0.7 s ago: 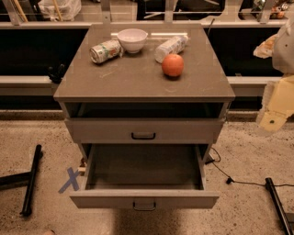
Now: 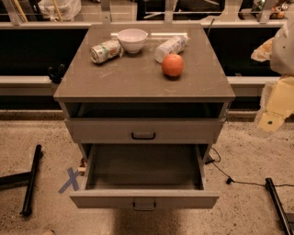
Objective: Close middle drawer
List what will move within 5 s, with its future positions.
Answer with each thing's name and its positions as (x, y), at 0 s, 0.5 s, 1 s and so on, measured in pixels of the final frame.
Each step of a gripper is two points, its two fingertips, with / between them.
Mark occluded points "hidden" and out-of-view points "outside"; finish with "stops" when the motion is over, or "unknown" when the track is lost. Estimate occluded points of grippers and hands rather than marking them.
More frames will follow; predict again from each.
robot gripper: (262, 135)/(258, 125) (231, 167)/(228, 156) (200, 198)/(198, 187) (201, 204)/(198, 193) (198, 209)/(196, 198) (197, 219)/(195, 209) (197, 233)/(195, 222) (194, 233)/(192, 227) (191, 233)/(190, 232) (189, 233)/(188, 233) (190, 229)/(189, 225)

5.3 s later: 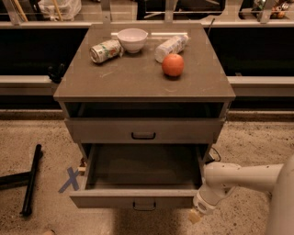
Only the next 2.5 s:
gray drawer with black handle: (144, 176) (144, 173) (145, 170) (145, 167) (145, 161) (145, 155)
robot gripper: (192, 224)/(190, 217) (190, 217)/(188, 210) (189, 210)/(187, 204) (187, 201)/(185, 196) (184, 190)/(182, 185) (180, 179)/(178, 174)

